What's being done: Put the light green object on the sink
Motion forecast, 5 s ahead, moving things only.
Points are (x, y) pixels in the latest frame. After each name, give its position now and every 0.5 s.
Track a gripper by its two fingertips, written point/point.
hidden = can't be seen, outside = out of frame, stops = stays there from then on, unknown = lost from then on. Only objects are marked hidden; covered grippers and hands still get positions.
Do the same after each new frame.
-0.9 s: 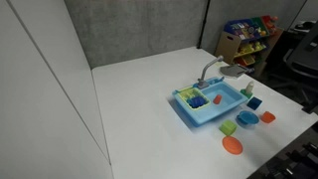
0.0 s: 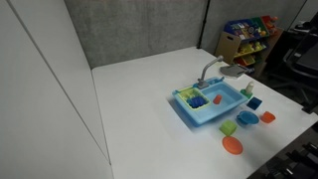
gripper: (301, 54)/(293, 62) (290, 72)/(283, 80) (275, 90)/(266, 98) (262, 102)/(249, 108) (257, 107)/(243, 113) (255, 109)/(242, 115) (246, 115)/(234, 121) (240, 120)/(229, 126) (238, 123)/(228, 130) (238, 125)/(227, 132) (235, 127)/(229, 131)

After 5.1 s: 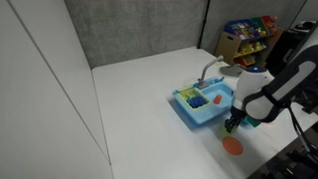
light green cube: (229, 128) (232, 126) (232, 118) (227, 109) (218, 104) (217, 98) (215, 101) stops
gripper: (235, 127)/(229, 132) (240, 127)/(234, 131) (241, 117)/(234, 121) (236, 108)/(228, 111) (226, 104)/(218, 107) (224, 98)/(217, 100) (222, 103)/(214, 105) (225, 102)/(212, 105) (231, 95)/(219, 98) (252, 80)/(238, 85) (273, 65)/(257, 71)

